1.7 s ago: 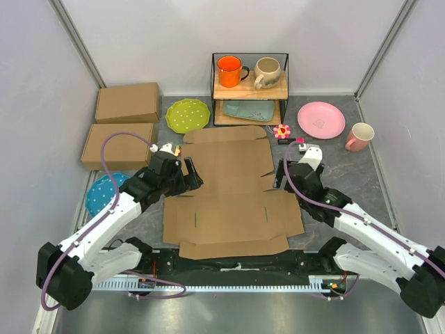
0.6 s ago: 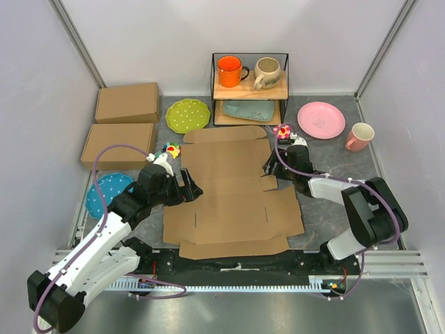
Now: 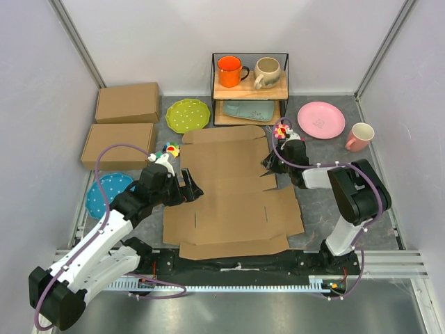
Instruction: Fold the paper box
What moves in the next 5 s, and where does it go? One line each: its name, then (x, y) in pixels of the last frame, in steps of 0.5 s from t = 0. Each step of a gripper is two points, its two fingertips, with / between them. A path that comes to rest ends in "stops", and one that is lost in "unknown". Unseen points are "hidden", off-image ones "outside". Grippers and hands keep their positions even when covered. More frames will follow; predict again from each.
flat brown cardboard box blank: (230, 197) (230, 197) (230, 197) (233, 194) (244, 184) (261, 166) (279, 143) (289, 133) (286, 134) (281, 142) (277, 152)
robot's left gripper: (182, 196)/(201, 192) (180, 191)/(199, 187) (180, 190)/(199, 186) (180, 193)/(199, 189) (176, 192)/(194, 187) (183, 177)/(198, 176) (191, 184)/(201, 183) (210, 210)/(217, 205) (228, 213)/(238, 209) (250, 203)/(257, 195) (248, 203)/(248, 203)
robot's right gripper: (263, 162)/(266, 163) (278, 146)/(278, 146) (267, 163)/(282, 167) (262, 155)/(265, 156) (275, 138)/(275, 138) (303, 127)/(303, 127) (333, 123)/(333, 123) (335, 128)/(335, 128) (332, 133)/(332, 133) (328, 134)/(328, 134) (324, 140)/(325, 141)

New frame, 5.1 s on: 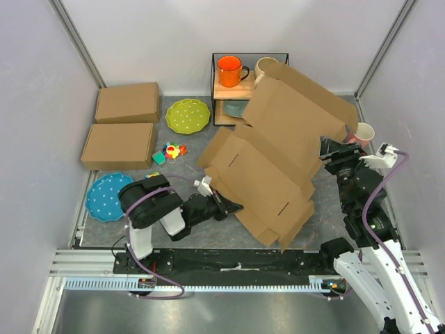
flat brown cardboard box blank: (276, 154) (295, 144) (247, 136) (283, 125) (303, 163) (303, 194) (292, 181) (282, 179) (275, 192) stops
robot's left gripper: (243, 206)/(243, 206) (240, 178)/(240, 178) (222, 154)/(222, 154) (223, 146)/(223, 146) (251, 158)/(251, 158) (244, 163)/(244, 163) (227, 157)/(227, 157) (211, 144)/(231, 155) (193, 167)/(213, 161) (200, 223)/(215, 208) (194, 238)/(213, 228)
robot's right gripper: (323, 136)/(332, 144) (362, 129)/(379, 145) (360, 141)/(382, 151) (333, 149)/(359, 147) (384, 154)/(413, 159) outside (379, 153)/(404, 155) (350, 150)/(375, 152) (331, 146)/(355, 149) (314, 150)/(336, 153) (310, 154)/(332, 157)

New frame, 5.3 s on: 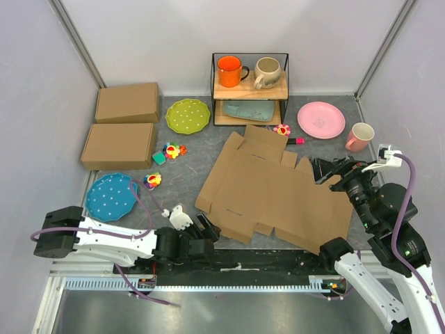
flat brown cardboard box blank: (275, 192) (275, 192) (270, 183) (219, 118) (242, 125) (247, 132) (256, 141) (288, 161) (268, 171) (252, 166) (245, 171)
robot's left gripper: (201, 238)/(218, 228) (219, 229)/(222, 226) (215, 207)/(215, 207) (218, 145)/(218, 145) (226, 157)/(226, 157) (213, 173)/(213, 173) (249, 169)/(249, 169) (246, 176)/(246, 176) (212, 175)/(212, 175) (194, 163)/(195, 163) (181, 162)/(197, 161)
robot's right gripper: (311, 155)/(333, 158) (309, 156)/(330, 158) (315, 152)/(337, 153) (356, 143)/(378, 144) (366, 147)/(389, 149) (355, 150)/(379, 153) (347, 152)/(372, 156) (321, 167)/(345, 170) (297, 174)/(319, 176) (275, 199)/(292, 201) (263, 204)/(282, 205)

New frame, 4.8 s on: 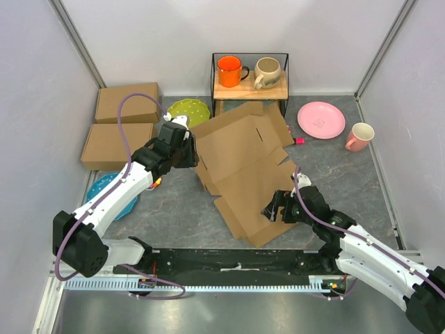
flat brown cardboard box blank: (245, 169) (244, 173) (244, 174) (244, 174) (248, 179) (250, 193) (241, 200) (241, 200) (241, 200) (241, 200) (248, 202)
robot's left gripper: (188, 160)/(197, 159) (180, 165)/(195, 162) (218, 204)/(236, 205) (213, 220)/(228, 216) (226, 213)/(226, 213) (211, 208)/(211, 208) (184, 199)/(206, 200) (172, 172)/(190, 163) (175, 171)/(191, 160) (182, 168)/(194, 162) (196, 168)/(196, 168)
robot's right gripper: (263, 212)/(280, 212) (272, 168)/(293, 172) (288, 161)/(309, 168) (286, 163)/(307, 170) (288, 159)/(309, 165) (287, 160)/(308, 165) (290, 160)/(312, 163) (285, 159)/(306, 162) (279, 158)/(299, 160) stops

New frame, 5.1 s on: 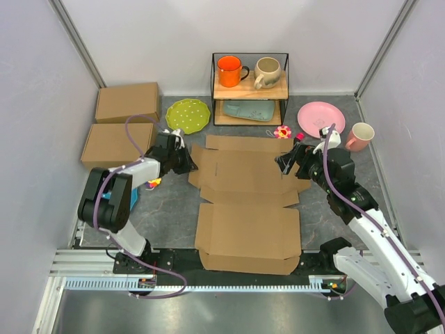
flat brown cardboard box blank: (249, 202) (253, 204) (247, 197) (243, 198) (242, 203) (243, 203) (243, 204) (243, 204) (235, 205) (236, 219) (241, 221)
robot's left gripper: (197, 169)/(197, 169) (198, 176)/(198, 176) (199, 155)/(199, 155) (201, 158)/(201, 158) (204, 162)/(204, 162) (204, 162)/(204, 162) (203, 161)/(203, 161) (202, 162)/(202, 162) (187, 159)/(200, 163) (179, 163)/(191, 163) (181, 179)/(193, 177)
robot's right gripper: (277, 158)/(296, 160) (270, 160)/(289, 160) (273, 154)/(293, 152) (268, 152)/(290, 149) (248, 138)/(270, 129) (233, 130)/(250, 118) (235, 136)/(247, 126) (239, 138)/(242, 136) (252, 137)/(252, 137) (238, 153)/(238, 153) (247, 157)/(247, 157)

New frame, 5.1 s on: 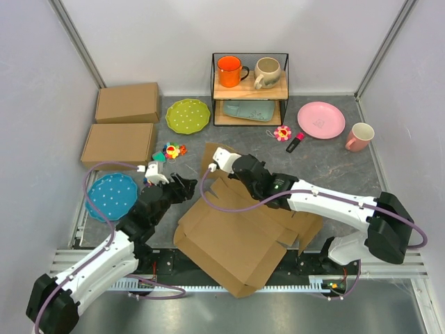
flat brown cardboard box blank: (241, 221) (240, 225) (239, 227) (239, 228) (240, 229) (241, 230) (241, 230) (243, 230) (245, 229) (250, 226) (252, 223)
robot's left gripper: (182, 182)/(195, 180) (195, 190)/(209, 189) (208, 191)/(216, 191) (224, 195)/(229, 197) (225, 204)/(232, 208) (204, 175)/(218, 179) (202, 151)/(211, 150) (223, 164)/(227, 165) (224, 168)/(228, 168) (222, 168)/(226, 168) (214, 175)/(219, 175)
robot's right gripper: (248, 159)/(248, 159) (247, 164)/(247, 164) (245, 165)/(245, 165) (245, 165)/(245, 165) (246, 167)/(246, 167) (247, 167)/(247, 167) (247, 168)/(247, 168) (248, 170)/(248, 170) (245, 170)/(248, 165) (257, 165)/(264, 157) (275, 149)/(289, 144)

